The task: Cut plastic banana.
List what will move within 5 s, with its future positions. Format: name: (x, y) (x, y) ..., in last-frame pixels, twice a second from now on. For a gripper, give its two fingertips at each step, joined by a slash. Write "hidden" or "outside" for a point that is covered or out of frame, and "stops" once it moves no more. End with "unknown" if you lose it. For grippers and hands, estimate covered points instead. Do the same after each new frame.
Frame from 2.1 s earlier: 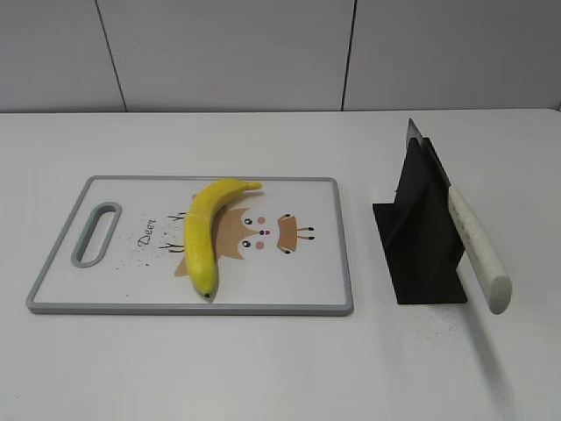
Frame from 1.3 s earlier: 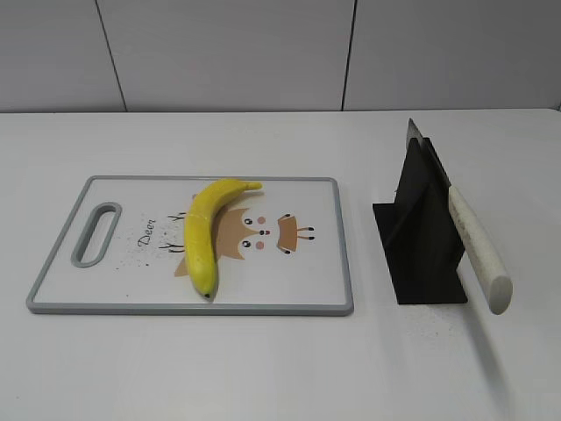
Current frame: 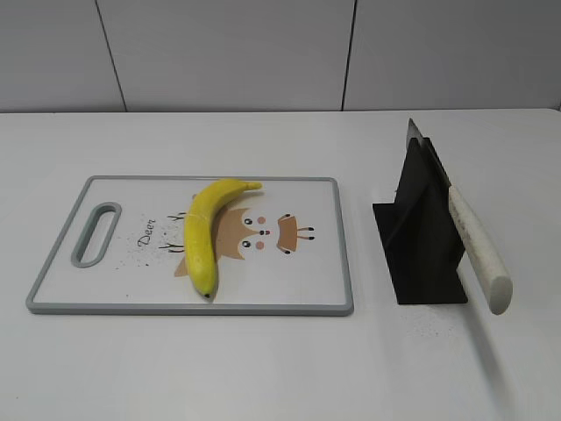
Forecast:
white-handled kitchen knife: (452, 203) (452, 203) (452, 203) (452, 203) (452, 203) (452, 203) (452, 203) (452, 204) (455, 203) (464, 191) (475, 144)
robot's right gripper: outside outside outside (527, 203)/outside (462, 240)/(520, 234) (447, 265)/(504, 261) (455, 294)/(501, 290) (450, 278)/(489, 276) (469, 283)/(489, 281) (480, 262)/(500, 261) (507, 194)/(528, 192)

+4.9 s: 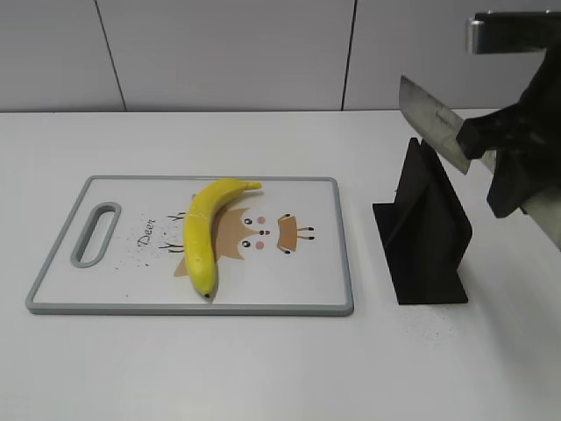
white-handled kitchen knife: (480, 158) (444, 68) (352, 94) (284, 106) (257, 134) (237, 154) (231, 161) (233, 164) (235, 166) (237, 173) (241, 189)
robot's left gripper: outside outside outside outside (69, 64)/(72, 110) (130, 113)/(124, 154) (138, 137)/(133, 169) (143, 154)/(142, 169) (145, 163)/(145, 163) (151, 178)/(151, 178) (159, 201)/(159, 202)
robot's right gripper: (504, 212)/(525, 210) (490, 131)/(506, 123) (426, 151)/(432, 139) (373, 145)/(374, 133) (346, 153)/(345, 142) (315, 175)/(313, 164) (312, 177)/(310, 167) (312, 178)/(310, 167) (309, 178)/(309, 167) (315, 189)/(315, 179) (318, 208)/(318, 198)

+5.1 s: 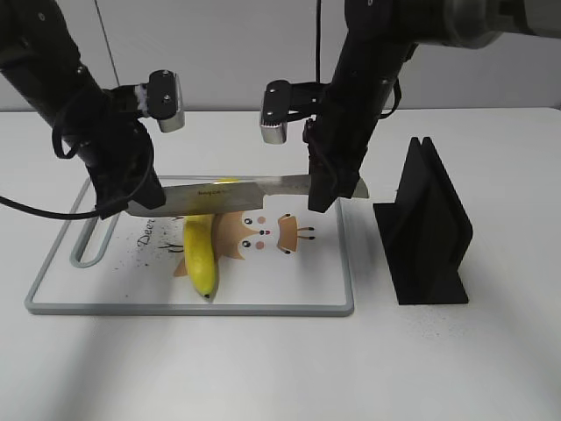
white-handled kitchen knife: (243, 195) (242, 201) (244, 203) (243, 202) (240, 189) (238, 161) (243, 139) (281, 81) (417, 46) (480, 93) (483, 136)
robot's left gripper: (159, 201)/(159, 201) (161, 211)/(161, 211) (164, 211)/(164, 211) (164, 214)/(164, 214) (157, 195)/(157, 195) (156, 145)/(155, 179) (134, 67)/(149, 119) outside/(50, 18) outside outside outside
robot's right gripper: (317, 211)/(317, 201) (314, 216)/(314, 205) (314, 228)/(314, 218) (314, 228)/(314, 217) (312, 202)/(312, 192) (312, 183)/(312, 174) (315, 166)/(315, 156) (323, 103)/(330, 95) (434, 70)/(451, 68) (506, 151)/(527, 152) (497, 200)/(518, 201)

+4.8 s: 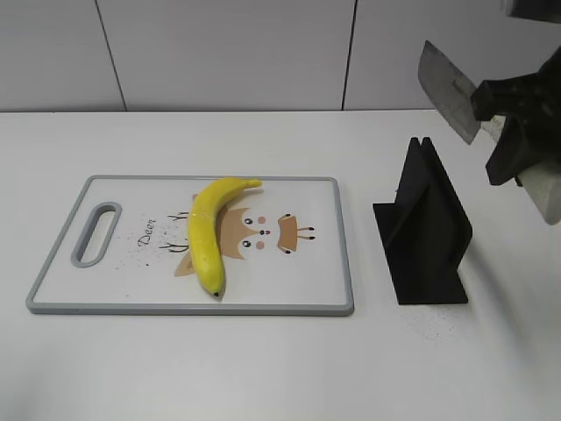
white-handled kitchen knife: (486, 128) (480, 145) (472, 160) (464, 175) (457, 184) (451, 191) stops
robot's right gripper: (500, 181)/(521, 182) (488, 201)/(508, 203) (476, 209)/(496, 211) (473, 226)/(492, 228) (466, 239)/(489, 240) (438, 247)/(502, 249) (522, 211)/outside outside outside stops

